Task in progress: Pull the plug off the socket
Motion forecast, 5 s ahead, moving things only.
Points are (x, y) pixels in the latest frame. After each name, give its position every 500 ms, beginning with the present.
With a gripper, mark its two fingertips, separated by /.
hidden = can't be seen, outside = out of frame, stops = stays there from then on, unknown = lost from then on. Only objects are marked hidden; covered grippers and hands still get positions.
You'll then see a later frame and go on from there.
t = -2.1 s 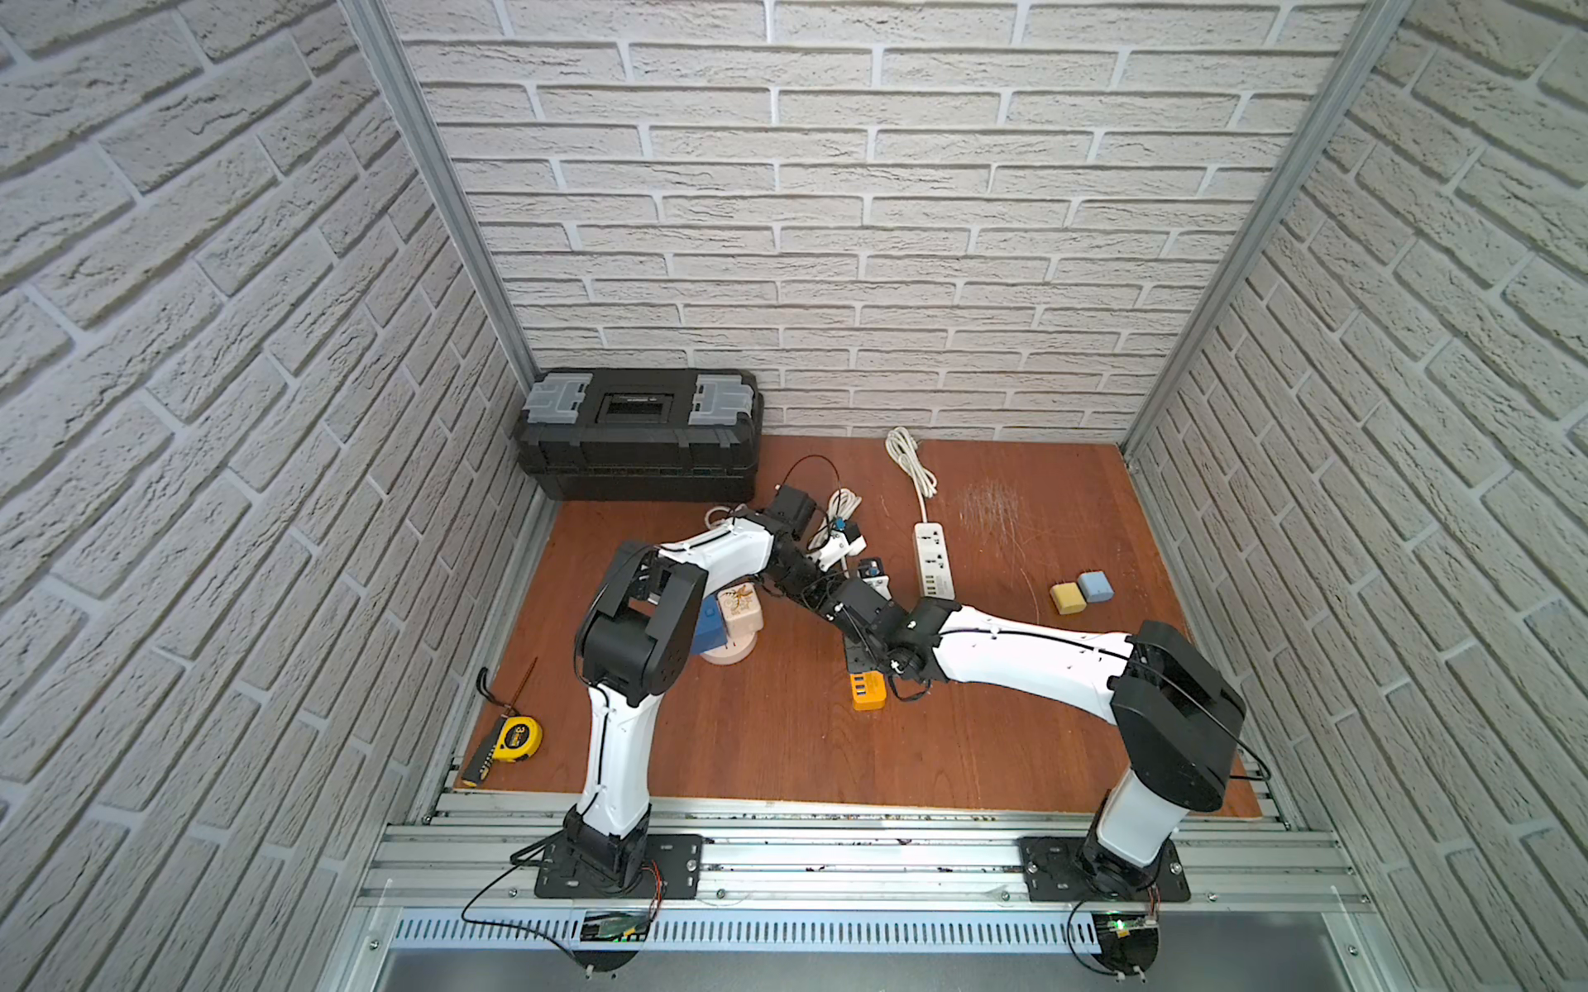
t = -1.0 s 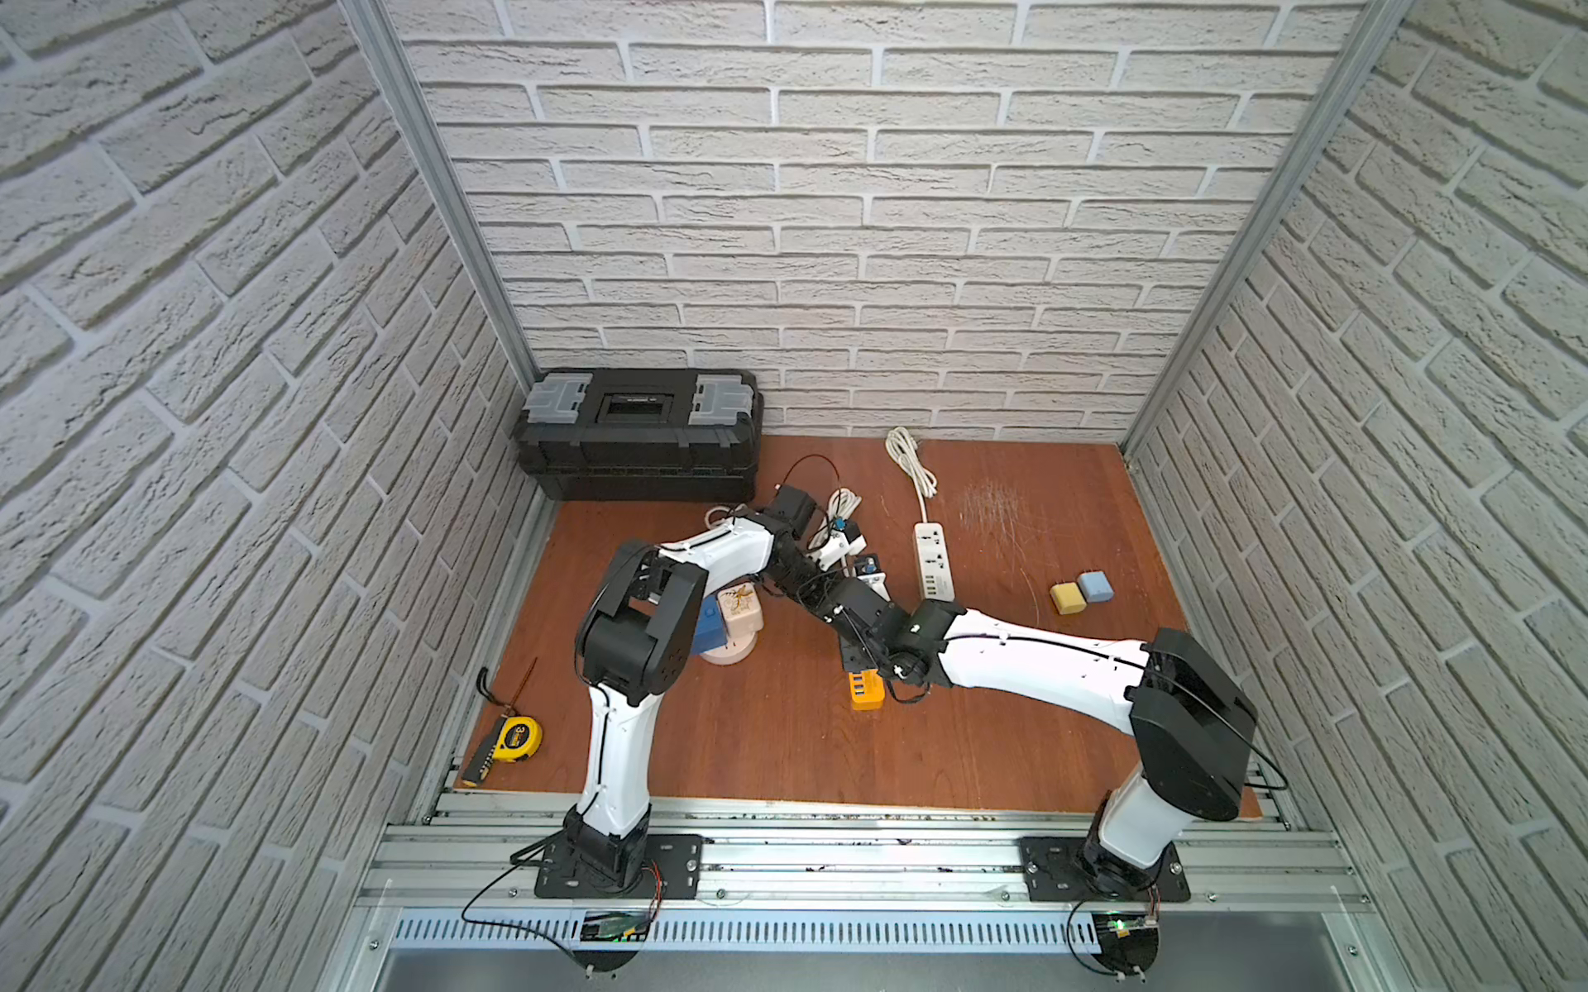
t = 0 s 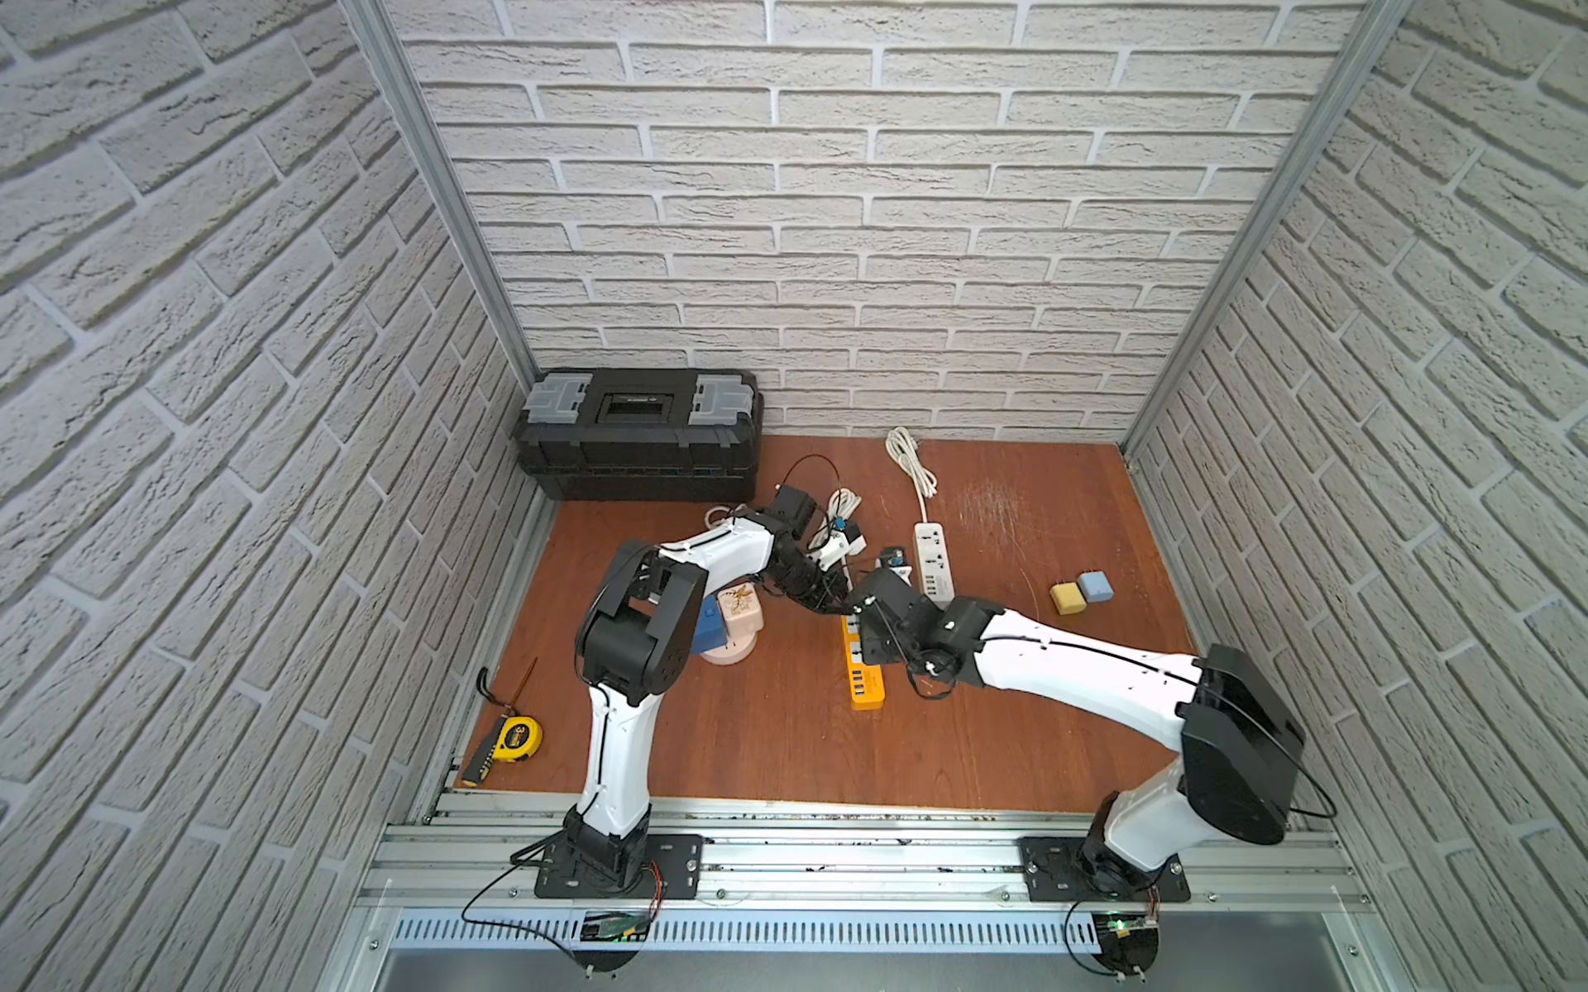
robot's right gripper: (865, 638)/(880, 637) (858, 633)/(874, 631) (910, 608)/(925, 610) (1018, 619)/(1030, 629) (1035, 608)/(1043, 621) (1034, 596)/(1041, 608) (1032, 601)/(1057, 640) (1011, 589)/(1047, 617) (946, 613)/(982, 618) (883, 620)/(918, 616) (855, 618)/(884, 614)

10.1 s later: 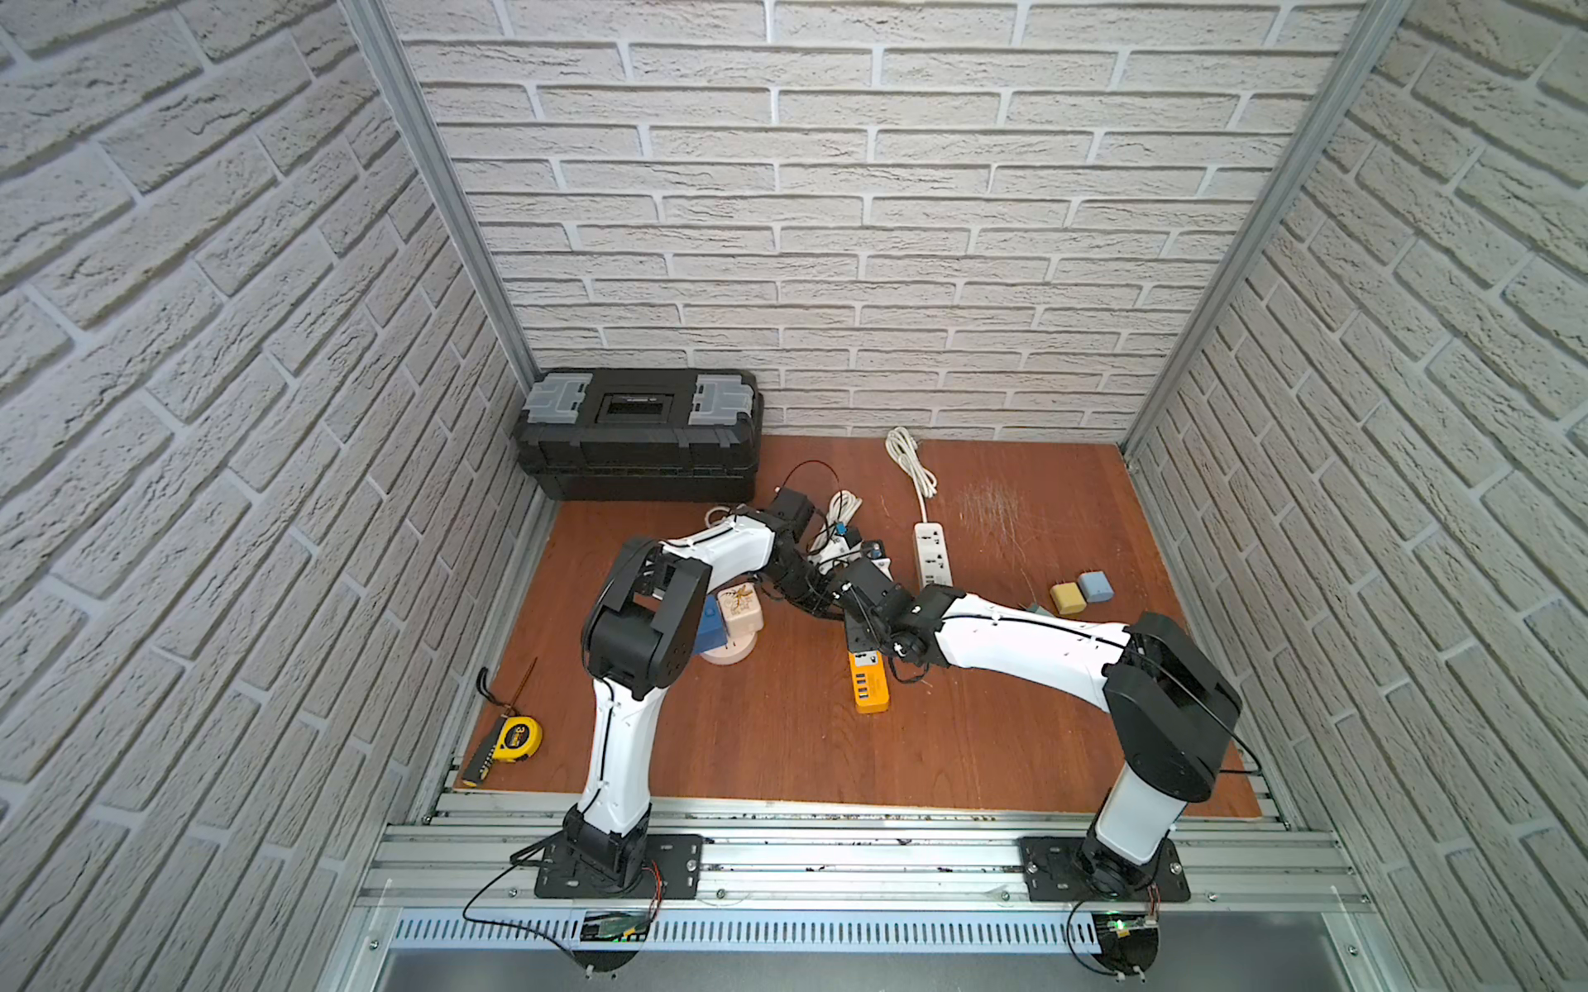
robot's left gripper: (851, 618)/(852, 619) (852, 618)/(852, 618) (851, 618)/(852, 618) (851, 617)/(852, 618) (852, 618)/(852, 618) (852, 618)/(852, 618) (852, 618)/(852, 618) (852, 618)/(852, 618) (842, 608)/(862, 618) (808, 538)/(843, 581) (648, 594)/(701, 609)
robot's right gripper: (860, 619)/(876, 617) (863, 616)/(879, 616) (858, 612)/(874, 609) (884, 601)/(900, 601) (1011, 617)/(1025, 626) (1012, 631)/(1022, 643) (1004, 620)/(1014, 633) (1004, 630)/(1032, 662) (995, 626)/(1031, 650) (929, 624)/(976, 631) (857, 656)/(911, 646)

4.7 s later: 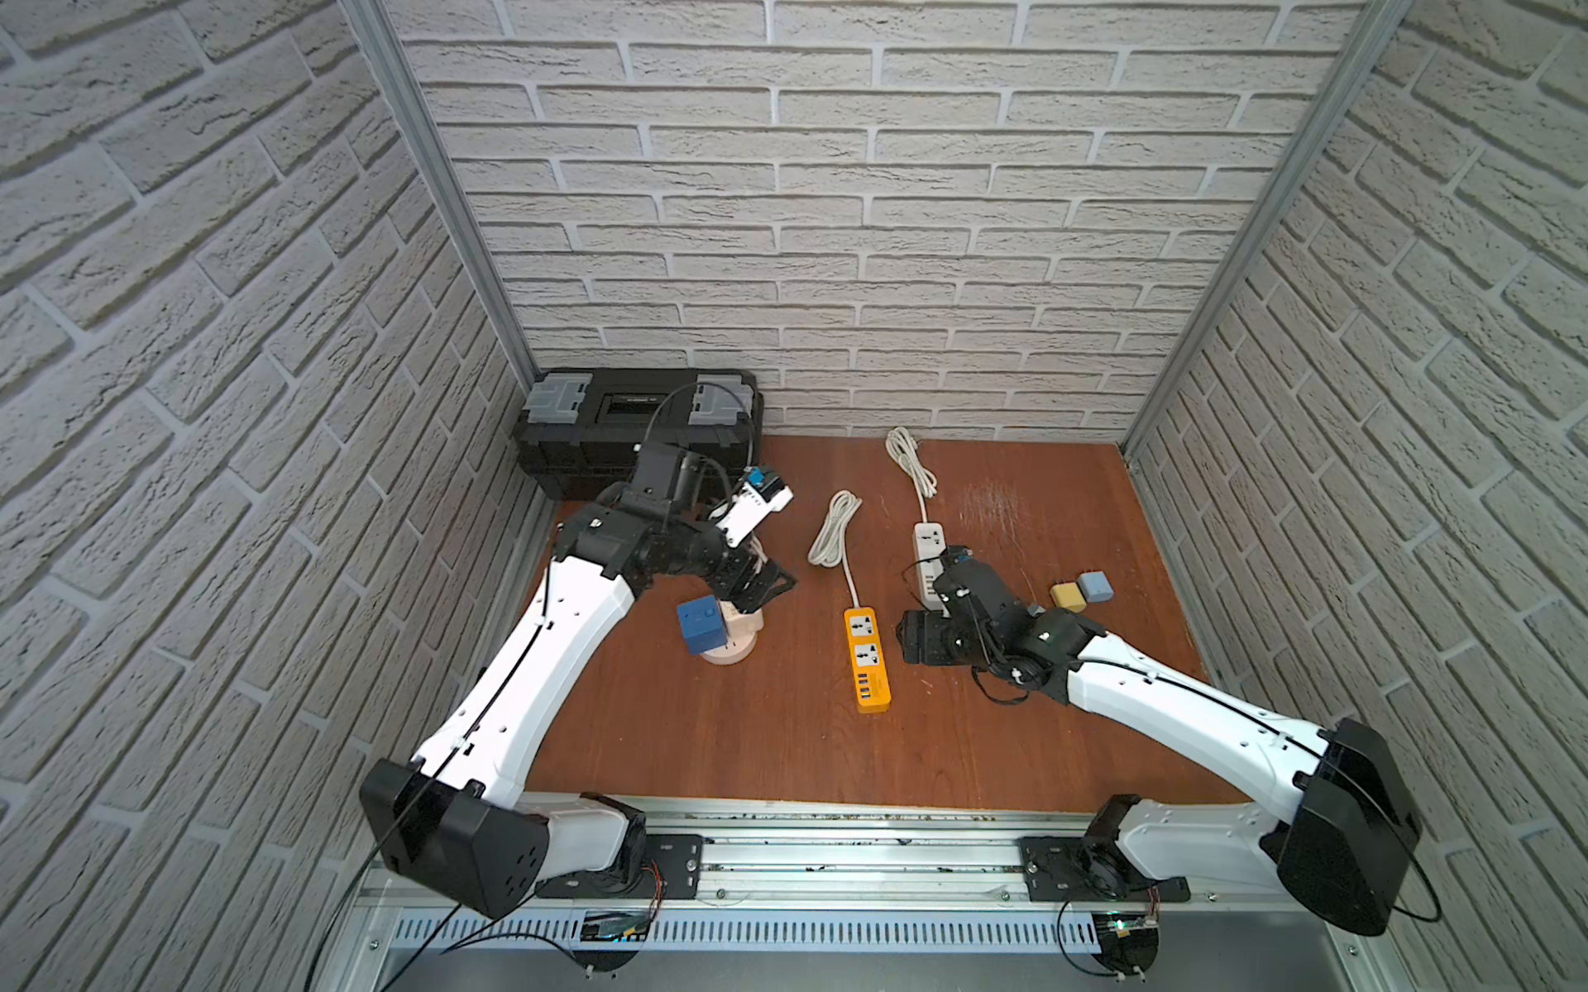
orange power strip: (868, 660) (868, 660) (858, 633) (848, 605) (850, 580) stops
round pink socket base: (727, 637) (727, 637) (727, 637) (727, 637) (727, 637) (727, 637) (727, 637) (727, 637) (729, 653) (727, 671) (727, 675)
blue cube plug: (702, 622) (702, 622) (702, 622) (702, 622) (702, 622) (702, 622) (702, 622) (702, 622) (706, 636) (703, 652) (702, 655)
beige cube plug: (739, 608) (739, 608) (739, 608) (739, 608) (739, 608) (739, 608) (739, 608) (739, 608) (745, 627) (743, 648) (742, 652)
robot's left gripper: (751, 543)/(793, 583) (644, 612)/(697, 625) (644, 620)/(692, 629) (643, 621)/(692, 630) (644, 621)/(693, 630) (631, 624)/(681, 627) (622, 627)/(665, 624) (630, 631)/(665, 628) (645, 640)/(677, 638) (662, 638)/(693, 638) (649, 629)/(681, 625)
robot's right gripper: (899, 631)/(950, 631) (848, 669)/(899, 657) (861, 684)/(891, 677) (846, 636)/(872, 630) (849, 597)/(875, 590) (839, 593)/(885, 581) (789, 610)/(820, 599) (739, 580)/(758, 574) (736, 587)/(752, 582) (771, 645)/(791, 638) (743, 640)/(776, 603)

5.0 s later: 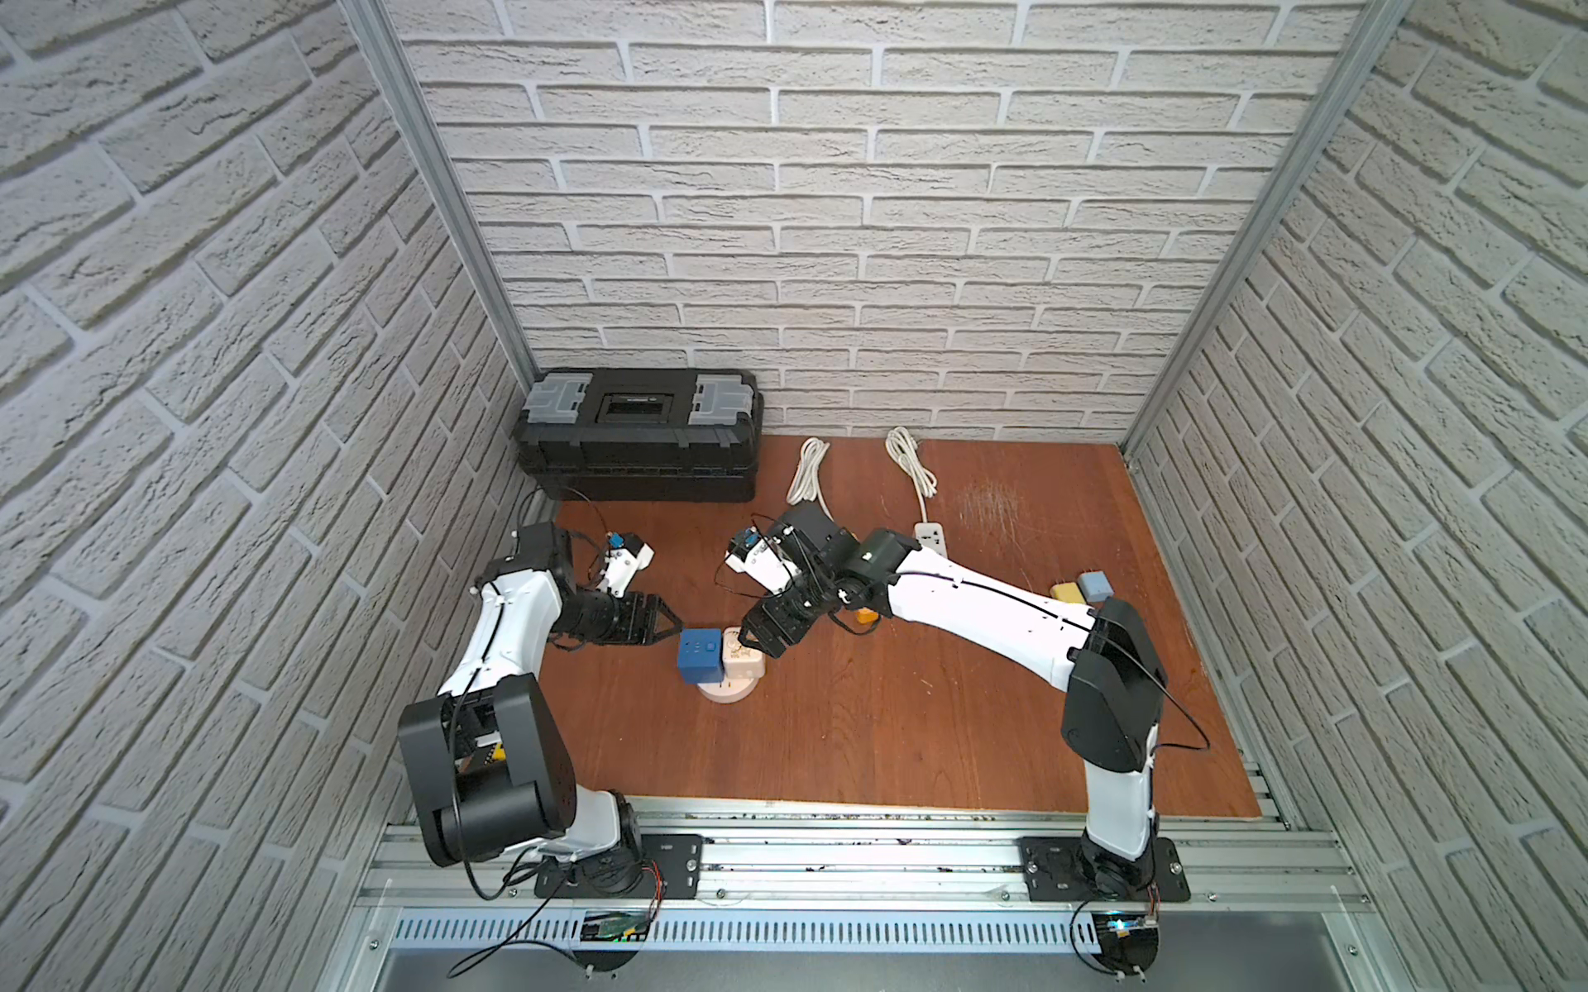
robot's left gripper: (649, 629)/(681, 625) (649, 636)/(681, 629) (649, 634)/(681, 627) (664, 618)/(676, 615) (696, 628)/(696, 628) (700, 633)/(700, 633) stops
robot's right gripper: (743, 640)/(776, 603) (744, 675)/(761, 628) (740, 673)/(753, 636) (746, 679)/(759, 647) stops

